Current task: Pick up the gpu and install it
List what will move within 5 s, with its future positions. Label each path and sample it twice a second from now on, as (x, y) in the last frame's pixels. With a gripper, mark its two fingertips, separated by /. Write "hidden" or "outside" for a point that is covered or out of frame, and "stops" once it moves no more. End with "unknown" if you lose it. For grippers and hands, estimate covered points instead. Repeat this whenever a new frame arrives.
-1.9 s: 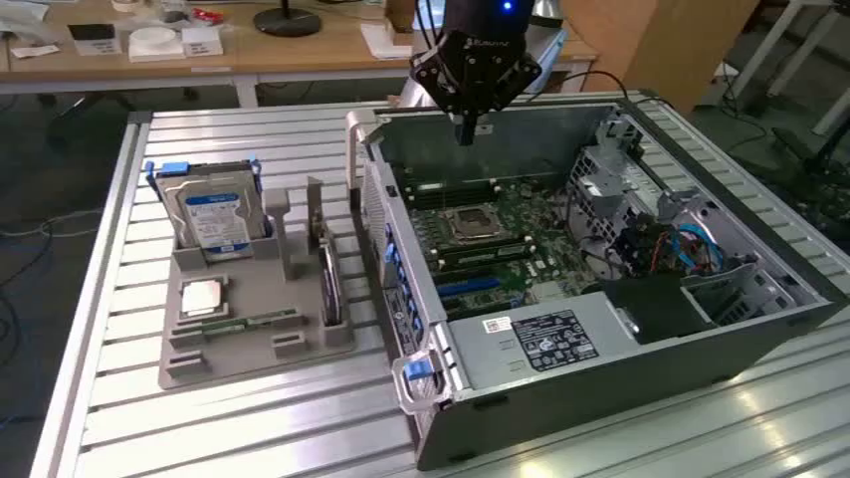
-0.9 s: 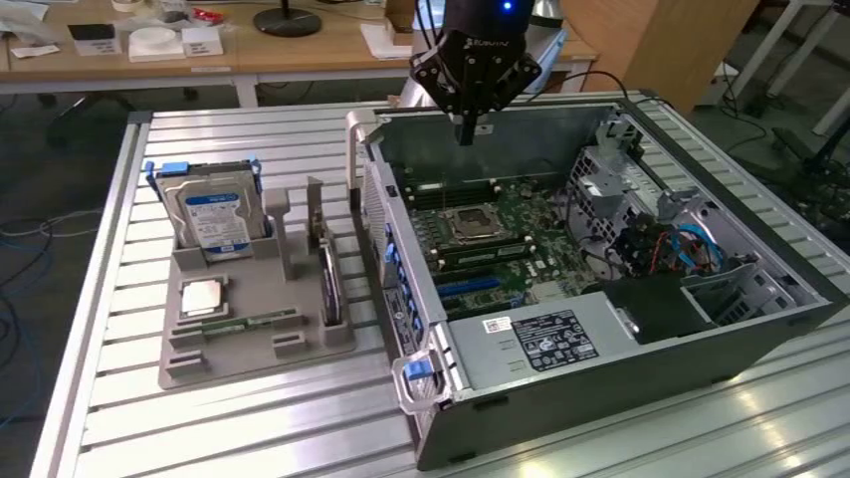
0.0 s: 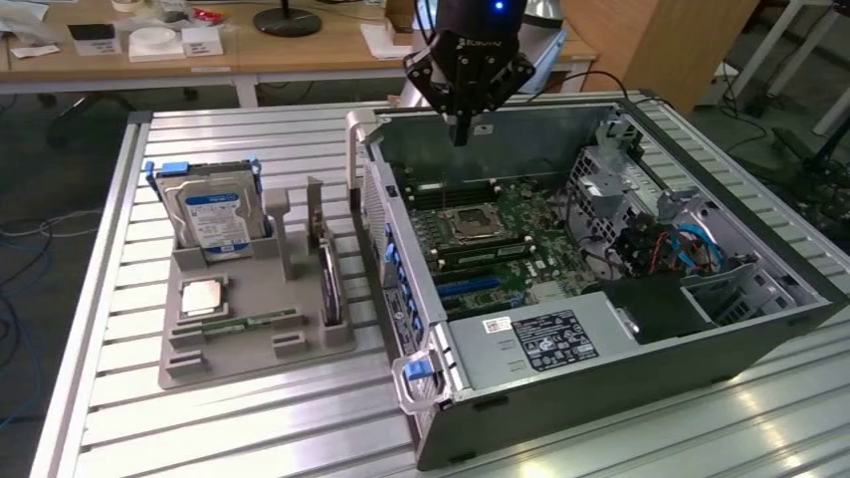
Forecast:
gripper: (456, 140)/(456, 140) (450, 140)/(449, 140) (441, 141)/(440, 141) (431, 141)/(431, 141) (420, 142)/(420, 142) (408, 143)/(407, 143) (395, 144)/(395, 144) (386, 144)/(385, 144) stops

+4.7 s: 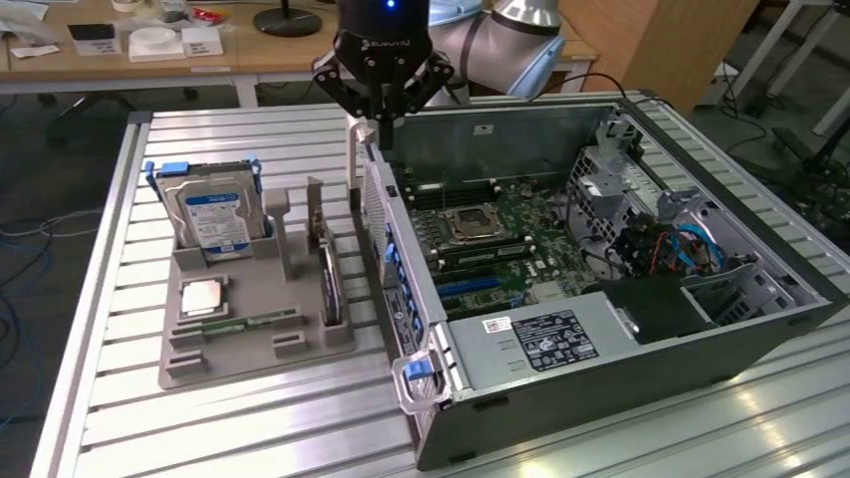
gripper: (384, 145)/(384, 145) (384, 145)/(384, 145) (383, 145)/(382, 145) (378, 145)/(377, 145) (368, 145)/(367, 145) (357, 145)/(357, 145) (346, 145)/(346, 146) (336, 145)/(336, 145) (329, 145)/(328, 145) stops

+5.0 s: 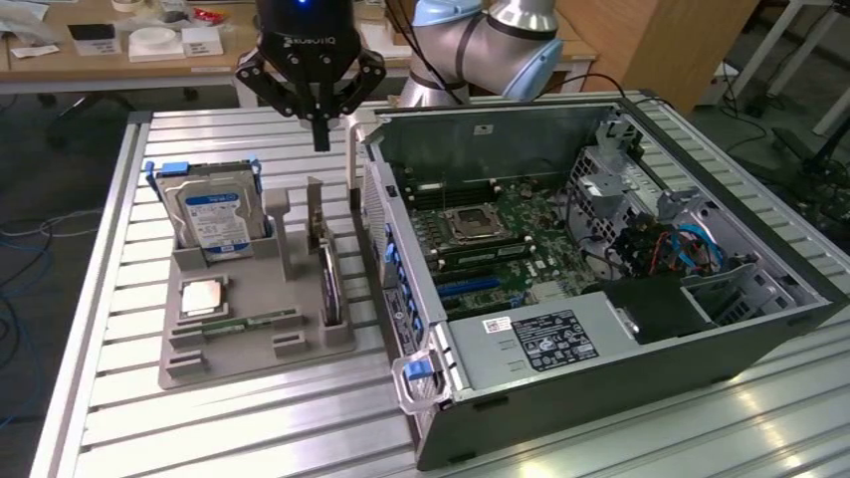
gripper: (323, 146)/(322, 146) (320, 148)/(320, 148) (321, 152)/(320, 152) (320, 153)/(320, 153) (320, 158)/(319, 158) (321, 166)/(320, 166) (322, 171)/(321, 171) (322, 176)/(321, 176) (322, 181)/(321, 181) stops

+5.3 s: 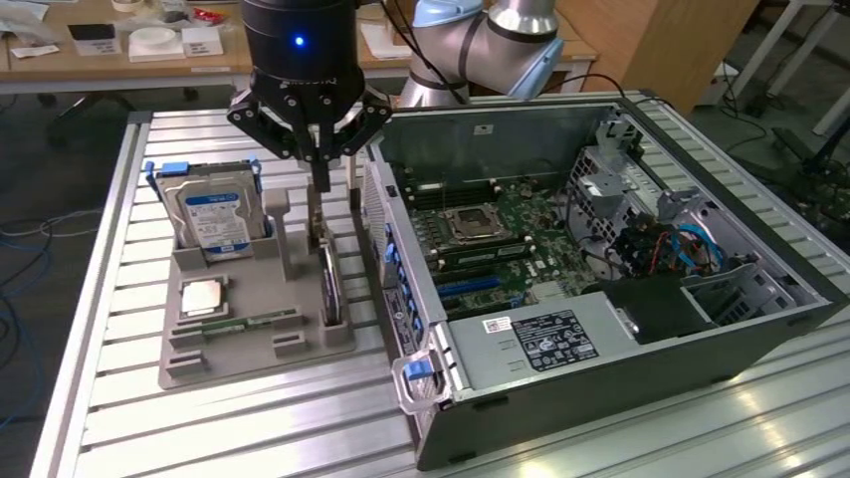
gripper: (323, 186)/(322, 186) (323, 186)/(322, 186) (326, 186)/(319, 187) (336, 186)/(309, 187) stops

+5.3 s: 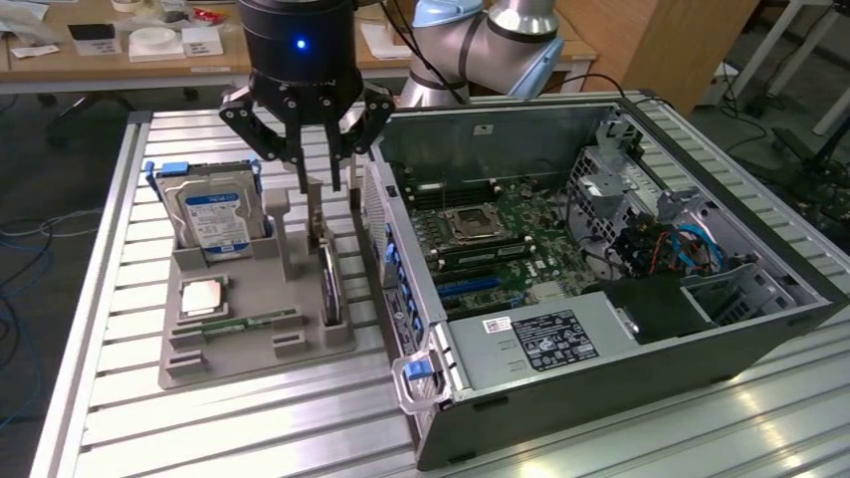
gripper: (335, 185)/(306, 187) (333, 185)/(305, 188) (330, 185)/(302, 188) (330, 187)/(303, 190) (330, 194)/(302, 197) (329, 200)/(302, 203) (329, 203)/(302, 206) stops

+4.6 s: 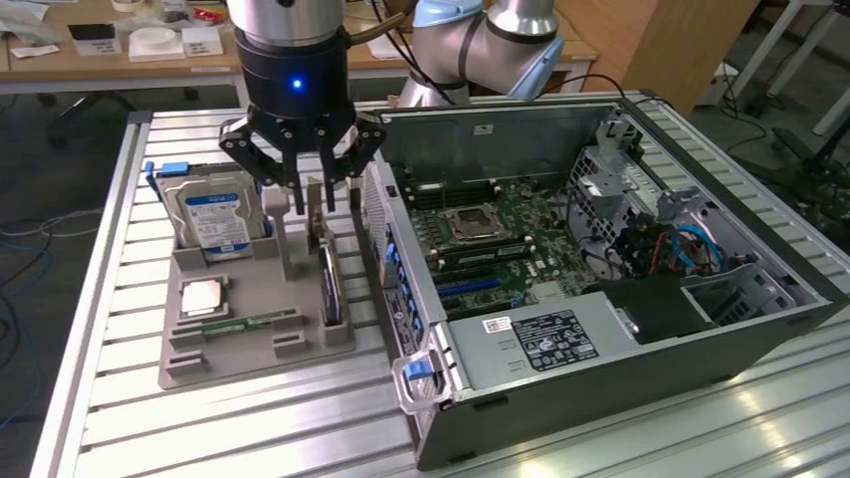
gripper: (329, 206)/(302, 208) (330, 208)/(303, 210) (330, 209)/(304, 211) (331, 214)/(304, 216) (331, 220)/(305, 222) (331, 223)/(306, 226) (332, 228)/(306, 231) (333, 231)/(307, 233) stops

